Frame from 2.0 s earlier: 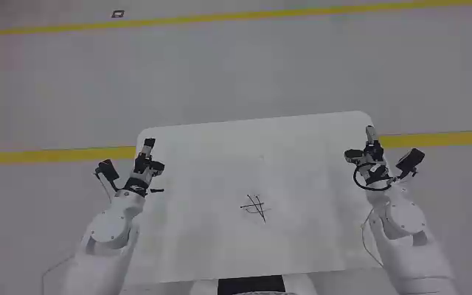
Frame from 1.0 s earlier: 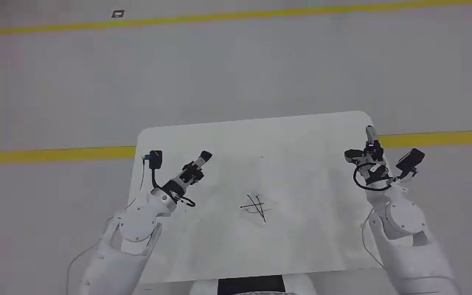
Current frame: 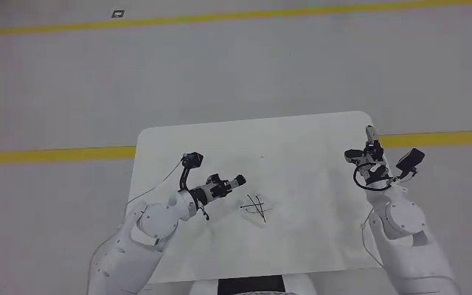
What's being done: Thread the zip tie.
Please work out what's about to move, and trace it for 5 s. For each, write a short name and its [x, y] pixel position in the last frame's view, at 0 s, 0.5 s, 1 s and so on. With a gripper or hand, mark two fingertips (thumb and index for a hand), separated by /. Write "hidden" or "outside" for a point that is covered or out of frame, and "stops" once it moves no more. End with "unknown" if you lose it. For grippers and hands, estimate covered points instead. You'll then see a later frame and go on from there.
robot's left gripper: [218, 181]/[244, 179] [233, 196]/[257, 182] [237, 202]/[261, 187] [243, 203]/[265, 186] [246, 205]/[270, 189] [246, 202]/[270, 187] [246, 204]/[272, 191] stops

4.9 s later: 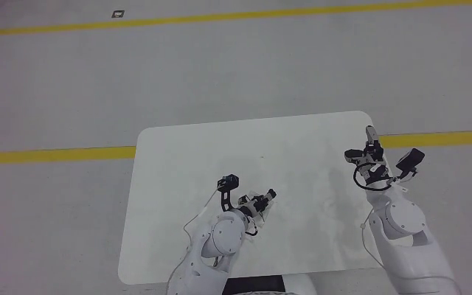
robot's left gripper: [245, 203]/[274, 192] [245, 205]/[269, 196] [244, 204]/[268, 196] [238, 207]/[265, 199] [242, 204]/[263, 198] [245, 202]/[258, 198] [243, 203]/[256, 200] [235, 204]/[252, 201] [239, 203]/[251, 201] [239, 201]/[251, 199] [244, 203]/[254, 201]

